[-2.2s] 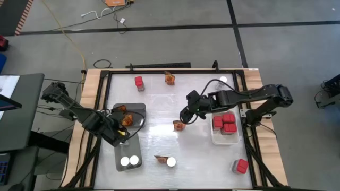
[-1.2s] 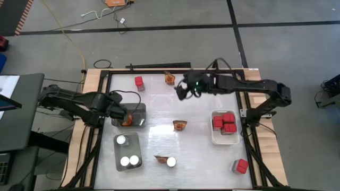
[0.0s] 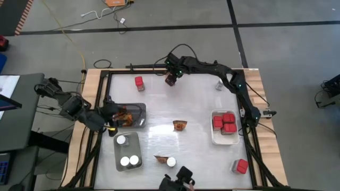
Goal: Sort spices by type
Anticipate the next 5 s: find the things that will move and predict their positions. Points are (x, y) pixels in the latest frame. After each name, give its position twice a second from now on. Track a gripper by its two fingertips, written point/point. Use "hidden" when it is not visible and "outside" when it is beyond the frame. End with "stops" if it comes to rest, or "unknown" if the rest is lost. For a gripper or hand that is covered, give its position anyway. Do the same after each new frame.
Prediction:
orange spice packet: (169, 79) (161, 81) (140, 96) (135, 106) (136, 110) (137, 111) stops
robot's left gripper: (127, 110)/(129, 120) (123, 113)/(122, 122) (116, 109)/(113, 118) (116, 110)/(113, 119) (116, 110)/(113, 119) (116, 110)/(113, 119) (116, 110)/(113, 119) (116, 107)/(114, 117) (116, 100)/(115, 111) (125, 90)/(132, 100) (138, 82)/(149, 83)
robot's right gripper: (170, 80)/(175, 74) (164, 84)/(164, 84) (140, 100)/(140, 100) (137, 106)/(137, 106) (139, 111)/(139, 110) (140, 113)/(140, 111) (139, 110)/(139, 108) (152, 102)/(152, 100) (182, 110)/(183, 108) (200, 117)/(201, 115) (205, 111)/(206, 109)

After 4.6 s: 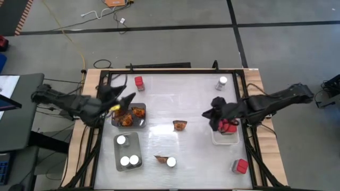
red-capped spice jar: (140, 84) (140, 84) (140, 84) (140, 84) (142, 84) (157, 86) (182, 104) (191, 128) (184, 136) stops
robot's left gripper: (127, 86)/(136, 93) (136, 81)/(148, 82) (133, 80)/(144, 79) (135, 82)/(146, 82) (137, 83)/(144, 82) (157, 77)/(163, 79) (182, 101)/(185, 107) (190, 125)/(192, 132) (182, 133)/(185, 141) (180, 126)/(183, 136) (159, 102)/(162, 113)
robot's right gripper: (202, 115)/(203, 114) (205, 112)/(206, 109) (205, 111)/(206, 109) (205, 105)/(206, 103) (205, 104)/(206, 103) (205, 104)/(206, 103) (208, 106)/(209, 104) stops

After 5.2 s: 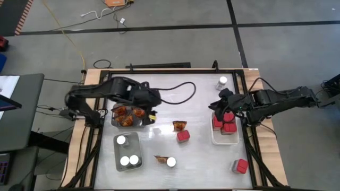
red-capped spice jar: (183, 137) (183, 137) (183, 137) hidden hidden hidden hidden (223, 132) (224, 132) (225, 134) (227, 134)
robot's left gripper: (155, 99)/(157, 111) (145, 104)/(147, 115) (136, 109)/(138, 118) (136, 114)/(136, 123) (135, 115)/(136, 124) (135, 115)/(135, 124) (136, 115)/(136, 124) (136, 114)/(136, 123) (136, 114)/(136, 123) (135, 112)/(136, 122) (135, 111)/(137, 120)
robot's right gripper: (208, 107)/(210, 105) (206, 109)/(211, 103) (188, 132)/(188, 120) (182, 142)/(180, 131) (185, 141)/(183, 131) (183, 140)/(182, 132) (197, 132)/(197, 123) (219, 136)/(220, 127) (228, 136)/(229, 128) stops

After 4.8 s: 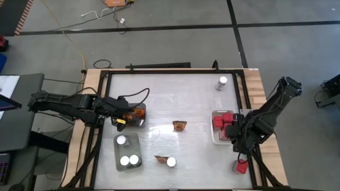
robot's right gripper: (228, 137)/(228, 129) (231, 138)/(231, 130) (232, 140)/(232, 132) (233, 140)/(233, 131) (233, 140)/(233, 132) (233, 140)/(233, 132) (234, 142)/(233, 130) (228, 144)/(229, 132) (222, 135)/(224, 124) stops

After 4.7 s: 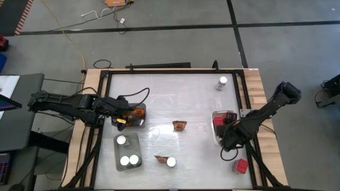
orange spice packet: (180, 125) (180, 125) (180, 125) (180, 125) (177, 125) (161, 121) (138, 115) (138, 120) (139, 119) stops
robot's left gripper: (135, 110)/(137, 119) (136, 110)/(137, 119) (135, 110)/(136, 120) (126, 106)/(125, 116) (121, 106)/(119, 116) (120, 107)/(118, 117) (120, 107)/(118, 117) (120, 107)/(118, 117) (120, 107)/(118, 117) (120, 107)/(118, 117) (122, 104)/(123, 113)
robot's right gripper: (224, 135)/(225, 123) (216, 137)/(218, 126) (193, 126)/(196, 114) (177, 126)/(178, 115) (179, 128)/(179, 125) (156, 114)/(156, 114) (140, 114)/(140, 114) (142, 118)/(142, 117) (139, 116)/(140, 114) (142, 114)/(143, 108) (167, 117)/(170, 112)

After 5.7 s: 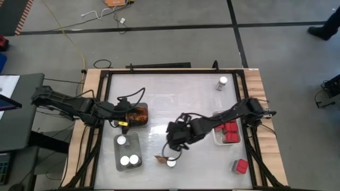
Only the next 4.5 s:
robot's left gripper: (142, 111)/(143, 121) (151, 121)/(153, 132) (144, 144)/(147, 156) (136, 154)/(140, 166) (134, 156)/(137, 168) (134, 154)/(138, 164) (133, 155)/(136, 166) (135, 156)/(137, 167) stops
robot's right gripper: (173, 133)/(175, 127) (195, 137)/(197, 132) (197, 136)/(198, 131) (197, 136)/(198, 131) (197, 136)/(198, 131) (197, 136)/(198, 131) (197, 135)/(198, 130) stops

